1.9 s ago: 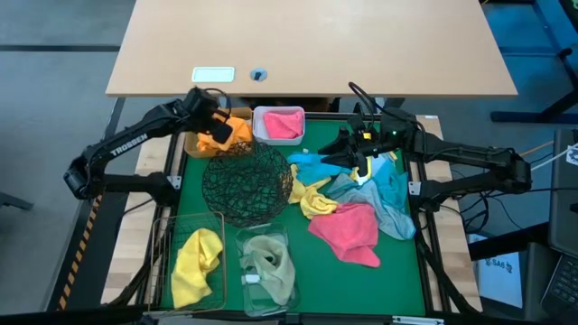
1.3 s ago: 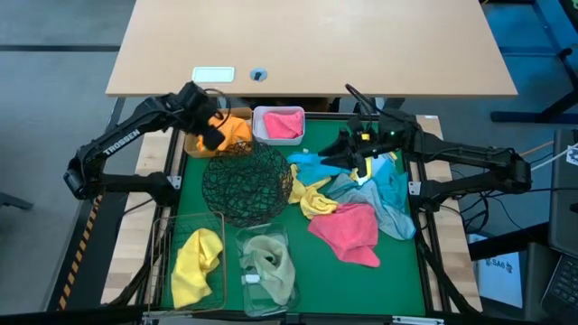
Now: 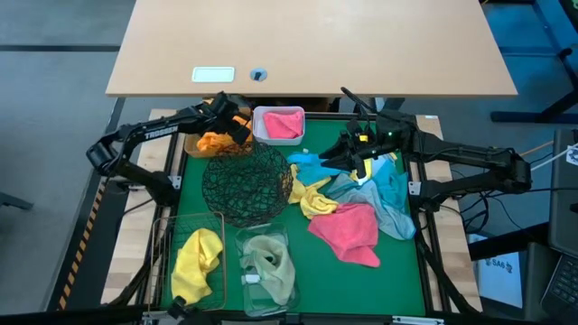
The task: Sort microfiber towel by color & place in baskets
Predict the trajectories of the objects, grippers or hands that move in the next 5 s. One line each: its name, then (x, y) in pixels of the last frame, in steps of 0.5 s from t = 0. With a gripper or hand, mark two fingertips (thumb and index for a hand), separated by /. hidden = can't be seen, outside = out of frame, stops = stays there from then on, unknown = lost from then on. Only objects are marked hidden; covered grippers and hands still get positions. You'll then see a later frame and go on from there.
yellow towel: (316, 203) (316, 203) (316, 203) (316, 203) (314, 203) (305, 203) (299, 205) (297, 202) (285, 209) (253, 223) (213, 235)
robot's left gripper: (235, 124)/(238, 126) (237, 120)/(240, 123) (244, 129)/(247, 132) (253, 146)/(254, 149) (257, 164)/(258, 169) (279, 178)/(279, 189) (295, 189)/(292, 200) (297, 191)/(294, 201) (290, 201)/(290, 202) (236, 228)/(236, 228) (195, 245)/(195, 245)
robot's right gripper: (322, 164)/(319, 158) (323, 179)/(324, 172) (322, 199)/(325, 189) (319, 203)/(322, 192) (321, 205)/(321, 204) (312, 201)/(312, 200) (299, 190)/(299, 190) (294, 188)/(294, 187) (291, 202)/(291, 199) (304, 212)/(303, 201) (318, 214)/(317, 203)

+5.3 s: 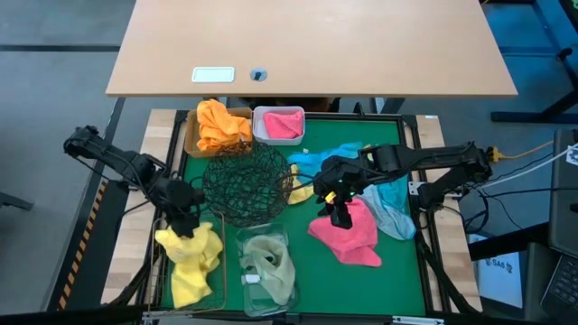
pink towel: (348, 230) (348, 230) (348, 230) (348, 230) (346, 233) (339, 230) (328, 215) (316, 200) (309, 191) (308, 192) (307, 187)
robot's left gripper: (191, 236)/(192, 236) (196, 229)/(198, 232) (200, 223)/(203, 227) (201, 222)/(204, 227) (202, 221)/(205, 225) (211, 219)/(213, 224) (225, 207)/(226, 213) (242, 204)/(242, 211) (276, 209)/(276, 218) (296, 204)/(297, 216) (302, 207)/(302, 210)
robot's right gripper: (318, 215)/(317, 204) (328, 233)/(327, 222) (344, 245)/(343, 234) (348, 245)/(347, 235) (348, 241)/(348, 238) (339, 250)/(339, 249) (321, 221)/(321, 221) (312, 183)/(312, 183) (312, 180)/(312, 180) stops

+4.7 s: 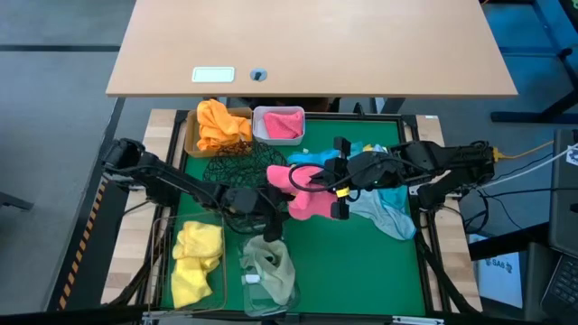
pink towel: (306, 190) (307, 185) (323, 162) (353, 158) (383, 140) (373, 139) (336, 133) (293, 115) (284, 114) (284, 118) (283, 120)
lime green towel: hidden (303, 195) (314, 181) (324, 182) (318, 203) (315, 212) stops
robot's left gripper: (300, 201)/(301, 213) (301, 209)/(301, 209) (301, 208)/(301, 208) (300, 209)/(300, 209) (296, 216)/(296, 216) (298, 215)/(298, 215) (298, 215)/(298, 215) (298, 215)/(298, 215) (297, 220)/(297, 220) stops
robot's right gripper: (309, 180)/(309, 180) (312, 171)/(312, 171) (334, 141)/(334, 141) (359, 139)/(359, 138) (390, 115)/(390, 114) (387, 115)/(387, 115) (331, 104)/(331, 104) (287, 86)/(287, 86) (272, 84)/(273, 84) (275, 102)/(275, 102) (284, 112)/(284, 112)

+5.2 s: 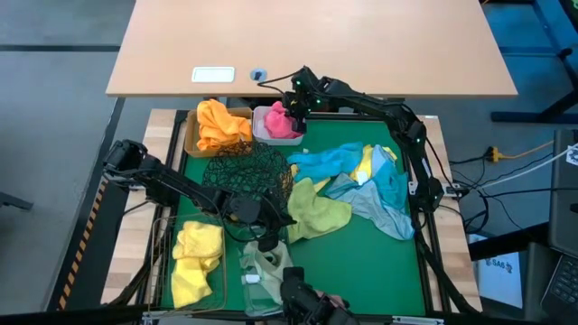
lime green towel: (315, 212) (315, 212) (315, 212) (317, 216) (296, 217) (272, 230) (262, 253) (268, 260) (267, 263) stops
human hand on the right: outside outside outside outside outside outside outside (477, 5)/(472, 14) (508, 68)/(493, 65) outside outside
robot's left gripper: (296, 222)/(296, 222) (296, 222)/(296, 222) (296, 222)/(296, 222) (302, 220)/(302, 220) (297, 211)/(297, 211) (259, 210)/(259, 210) (254, 244)/(254, 244) (273, 263)/(273, 263) (274, 273)/(274, 273) (271, 273)/(271, 274) (269, 274)/(269, 281)
robot's right gripper: (286, 115)/(286, 115) (286, 118)/(286, 113) (290, 109)/(292, 99) (319, 110)/(320, 99) (346, 119)/(347, 107) (347, 135)/(347, 125) (343, 144)/(344, 134) (344, 148)/(344, 139) (344, 148)/(344, 139) (344, 148)/(344, 139) (337, 156)/(337, 147)

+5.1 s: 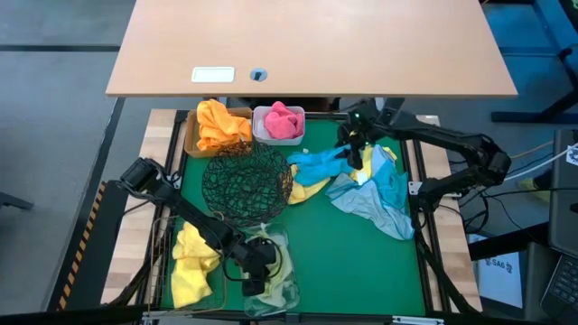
bright blue towel: (325, 162) (324, 163) (324, 164) (323, 164) (323, 164) (319, 162) (315, 152) (310, 129) (288, 151) (266, 174) (264, 180)
robot's left gripper: (269, 275)/(269, 282) (269, 276)/(269, 282) (266, 281)/(265, 287) (277, 282)/(276, 288) (270, 286)/(268, 292) (250, 287)/(251, 292) (255, 281)/(256, 287) (266, 280)/(266, 285) (269, 264)/(268, 264) (255, 248)/(255, 248) (264, 221)/(264, 221)
robot's right gripper: (335, 157)/(335, 148) (336, 164)/(337, 155) (338, 167)/(338, 158) (341, 167)/(342, 163) (342, 166)/(342, 165) (342, 165)/(342, 165) (327, 132)/(327, 132) (323, 93)/(323, 93) (297, 118)/(297, 117) (265, 148)/(265, 148) (257, 160)/(257, 160)

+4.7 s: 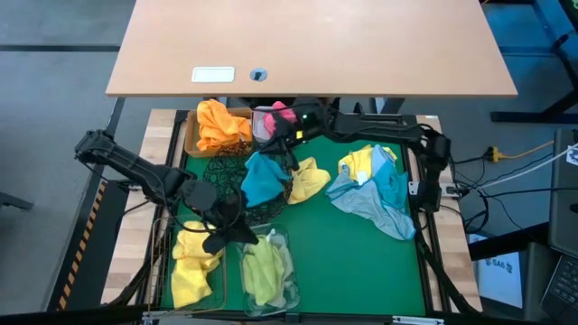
robot's left gripper: (257, 243)/(256, 243) (265, 204)/(265, 204) (266, 186)/(266, 186) (266, 185)/(266, 185) (266, 181)/(266, 181) (266, 178)/(267, 183) (266, 178)/(267, 184) (269, 180)/(270, 185) (286, 176)/(287, 187) (306, 169)/(309, 180) (314, 173)/(316, 184)
robot's right gripper: (260, 153)/(260, 153) (257, 162)/(257, 162) (258, 163)/(257, 154) (285, 163)/(284, 152) (314, 180)/(314, 170) (310, 174)/(312, 163) (311, 182)/(313, 173) (323, 181)/(323, 179) (325, 176)/(325, 176) (327, 175)/(327, 174) (322, 176)/(322, 175)

